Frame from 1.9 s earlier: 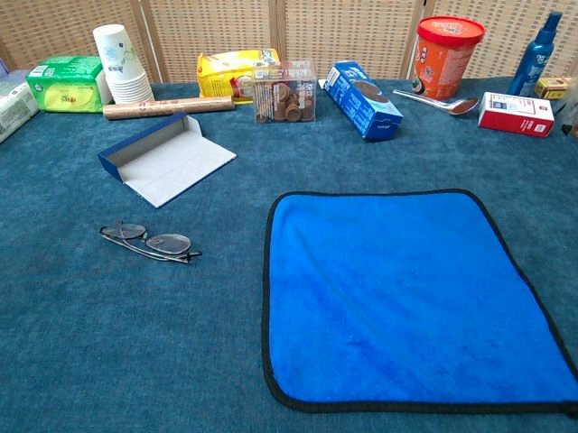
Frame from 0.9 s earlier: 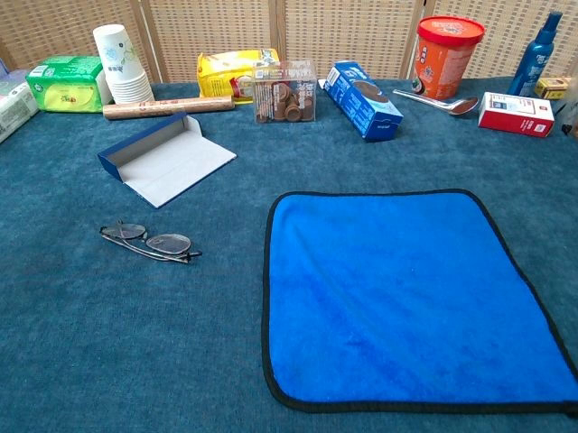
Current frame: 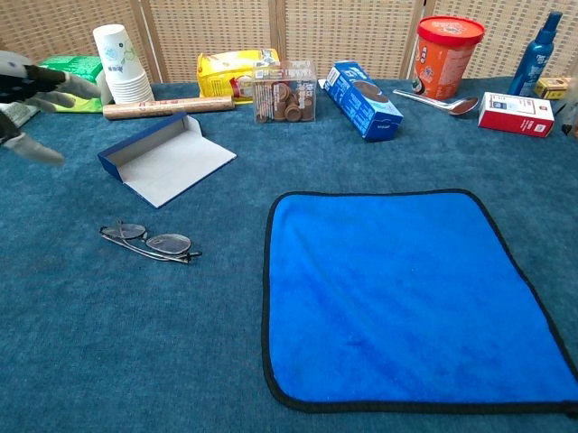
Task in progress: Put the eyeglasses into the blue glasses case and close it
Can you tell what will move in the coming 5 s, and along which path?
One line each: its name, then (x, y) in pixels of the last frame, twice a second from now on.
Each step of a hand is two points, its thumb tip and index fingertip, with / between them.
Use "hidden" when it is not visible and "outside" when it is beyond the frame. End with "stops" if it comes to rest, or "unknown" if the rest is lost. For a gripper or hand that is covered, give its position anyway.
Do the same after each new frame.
blue glasses case: (166, 159) (166, 159) (166, 159) (166, 159) (177, 165) (189, 170) (176, 184) (161, 195) (154, 198) stops
wire-rimmed eyeglasses: (148, 243) (148, 243) (148, 243) (148, 243) (148, 243) (148, 243) (147, 243) (143, 249) stops
five-fingered robot hand: (63, 161)/(99, 93) (127, 149)/(147, 100) (153, 144)/(165, 101) (179, 136)/(185, 97) (205, 138)/(212, 97) (237, 144)/(247, 100) (229, 162)/(247, 115) (213, 167)/(235, 117) (187, 140)/(212, 92) (124, 185)/(148, 153) (130, 235)/(142, 207)

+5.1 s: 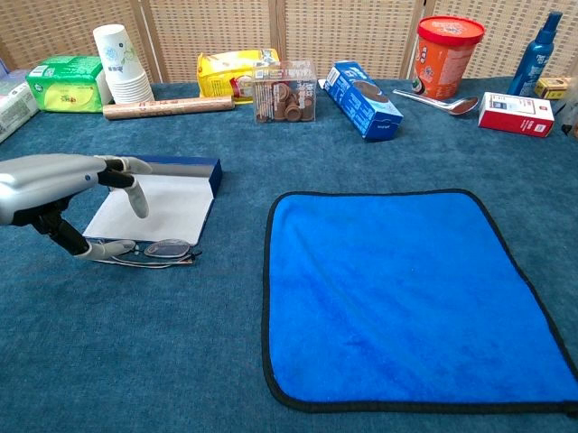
wire-rimmed eyeglasses: (142, 253) (142, 253) (140, 254) (132, 263) (119, 268) (119, 215) (140, 191) (151, 184) (146, 189) (151, 183) (143, 196)
five-fingered robot hand: (135, 244)/(144, 216) (139, 262)/(159, 230) (149, 265)/(163, 238) (146, 272)/(154, 253) (142, 266)/(139, 260) (141, 211)/(137, 206) (158, 188)/(157, 179) (168, 181)/(171, 170) (165, 185)/(172, 171) (167, 179)/(191, 118) (158, 193)/(184, 132)

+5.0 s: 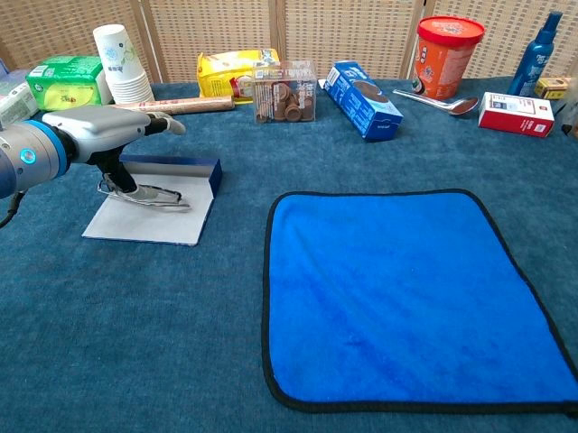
wire-rimmed eyeglasses: (143, 196) (142, 202) (143, 204) (147, 200) (158, 189) (163, 185) (164, 182) (167, 179) (167, 180) (167, 180) (165, 185)
five-fingered robot hand: (158, 193)/(184, 132) (150, 205)/(181, 137) (145, 210)/(178, 141) (149, 205)/(182, 138) (164, 190)/(195, 123) (161, 187)/(194, 121) (150, 185)/(182, 118) (158, 182)/(188, 117) (161, 191)/(195, 128) (167, 204)/(202, 143) (167, 221)/(206, 159)

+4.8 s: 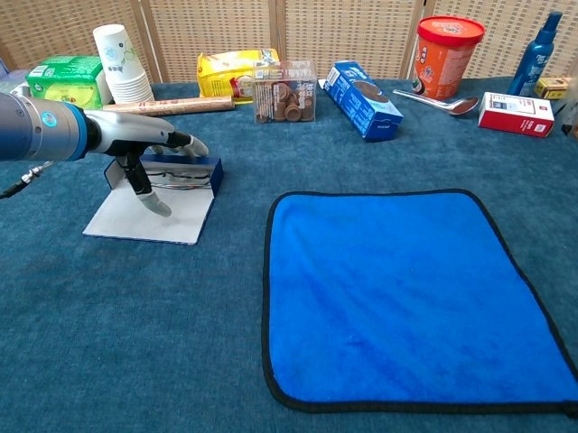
blue glasses case: (155, 198) (147, 216) (123, 248) (98, 281) (77, 319) (63, 350) (53, 368) (44, 380) (37, 389) stops
wire-rimmed eyeglasses: (167, 180) (163, 194) (141, 220) (119, 248) (101, 280) (83, 309) (66, 333) (51, 351) (38, 364) stops
five-fingered robot hand: (170, 214)/(207, 153) (163, 233)/(206, 169) (134, 266)/(187, 192) (105, 301)/(167, 217) (79, 342)/(154, 243) (53, 380)/(139, 267) (30, 412)/(125, 287) (13, 426)/(108, 303) (0, 425)/(90, 305) (0, 395)/(64, 266) (0, 401)/(22, 271)

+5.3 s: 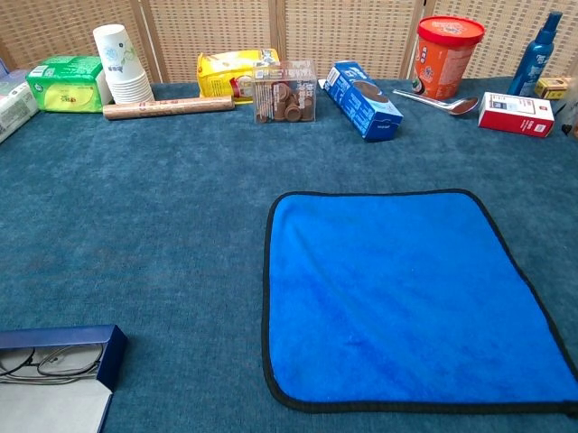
blue glasses case: (37, 389) (37, 389) (37, 389) (37, 389) (38, 388) (40, 387) (42, 385) (42, 385) (43, 384) (51, 377) (52, 374)
wire-rimmed eyeglasses: (38, 364) (38, 364) (38, 364) (38, 364) (39, 364) (41, 362) (42, 361) (42, 361) (45, 359) (54, 350) (55, 349)

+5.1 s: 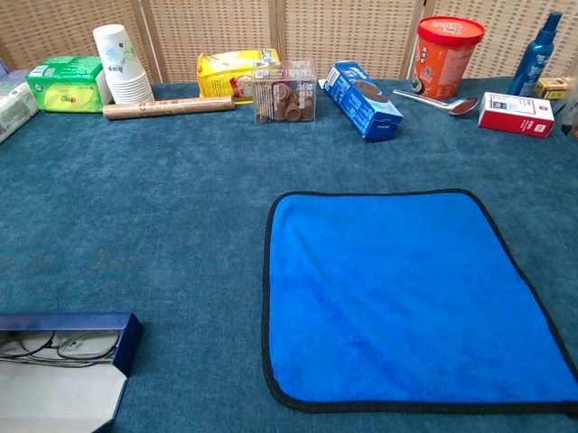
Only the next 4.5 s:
blue glasses case: (52, 373) (53, 372) (54, 365) (59, 364) (61, 340) (57, 312) (52, 283) (43, 284) (31, 282) (26, 283)
wire-rimmed eyeglasses: (55, 349) (55, 349) (57, 346) (66, 334) (69, 323) (64, 305) (58, 286) (45, 286) (28, 286) (22, 287)
five-fingered robot hand: outside (0, 431)/(6, 296) (0, 428)/(15, 299) (0, 427)/(19, 298) (0, 392)/(18, 274) (0, 363)/(13, 256) (0, 338)/(8, 242) outside outside outside

